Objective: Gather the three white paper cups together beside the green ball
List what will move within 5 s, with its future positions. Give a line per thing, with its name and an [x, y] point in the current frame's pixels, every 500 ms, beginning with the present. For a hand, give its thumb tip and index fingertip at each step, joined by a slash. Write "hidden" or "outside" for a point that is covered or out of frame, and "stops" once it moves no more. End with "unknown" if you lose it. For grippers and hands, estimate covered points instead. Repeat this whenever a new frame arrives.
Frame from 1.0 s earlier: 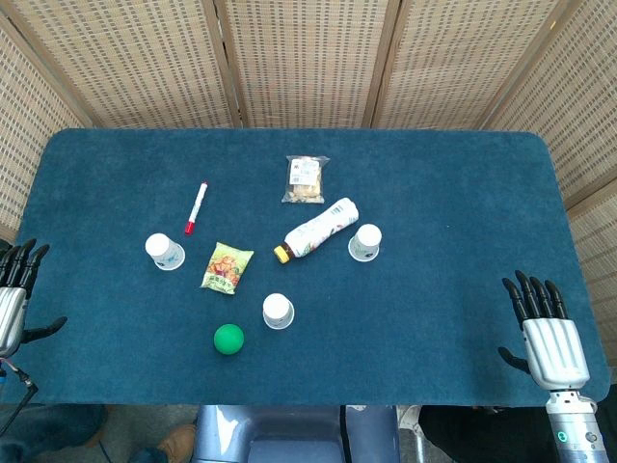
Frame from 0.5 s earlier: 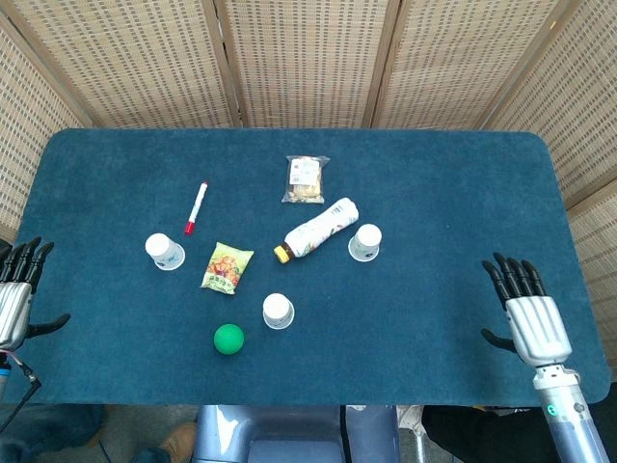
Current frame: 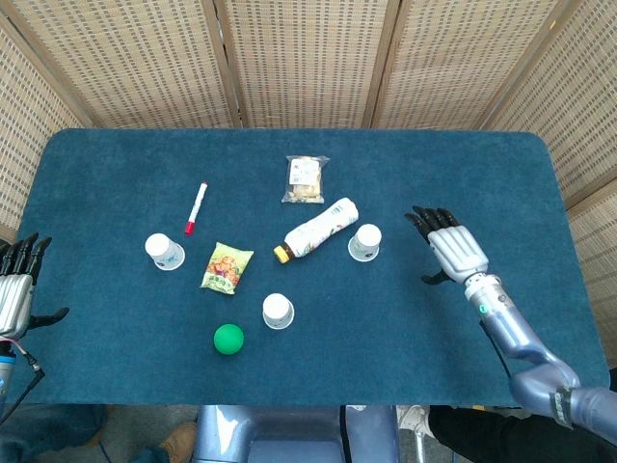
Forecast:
white paper cup: [365, 242] [365, 242] [364, 243] [360, 249] [335, 306] [313, 311] [303, 300] [307, 296] stops
left robot hand: [67, 310]/[50, 238] [70, 309]/[55, 238] [68, 308]/[52, 237] [70, 310]/[56, 239] [76, 313]/[64, 241] [71, 312]/[57, 239] [72, 313]/[58, 240] [81, 309]/[71, 237] [132, 288]/[142, 220] [160, 277]/[180, 216] [154, 269]/[168, 219]
right robot hand: [422, 278]/[405, 214] [389, 263]/[375, 214] [368, 257]/[361, 218] [360, 259]/[353, 233] [339, 317]/[324, 292] [316, 323]/[298, 297] [314, 320]/[284, 281] [353, 318]/[318, 256] [467, 301]/[454, 234] [486, 328]/[483, 261] [487, 327]/[484, 260]

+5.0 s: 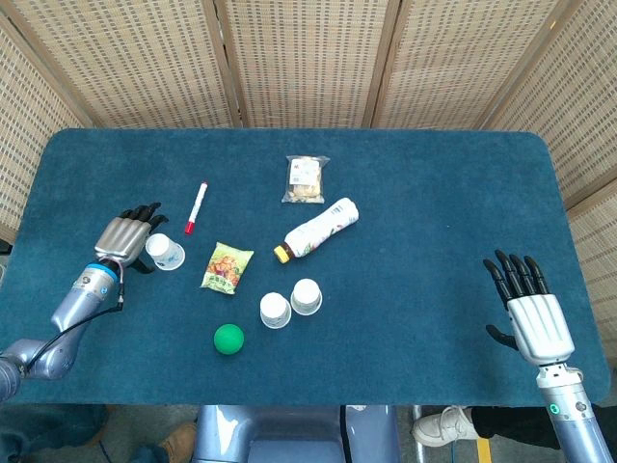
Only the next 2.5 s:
white paper cup: [165, 252] [167, 252] [186, 252] [247, 269] [284, 288] [292, 294]
left robot hand: [154, 269]/[168, 219] [164, 266]/[172, 236] [182, 266]/[189, 240] [238, 284]/[254, 257] [275, 302]/[293, 275] [287, 310]/[320, 267]
right robot hand: [487, 327]/[484, 260] [487, 326]/[485, 260] [489, 325]/[489, 258] [492, 323]/[494, 256] [499, 321]/[504, 253] [501, 320]/[508, 251]

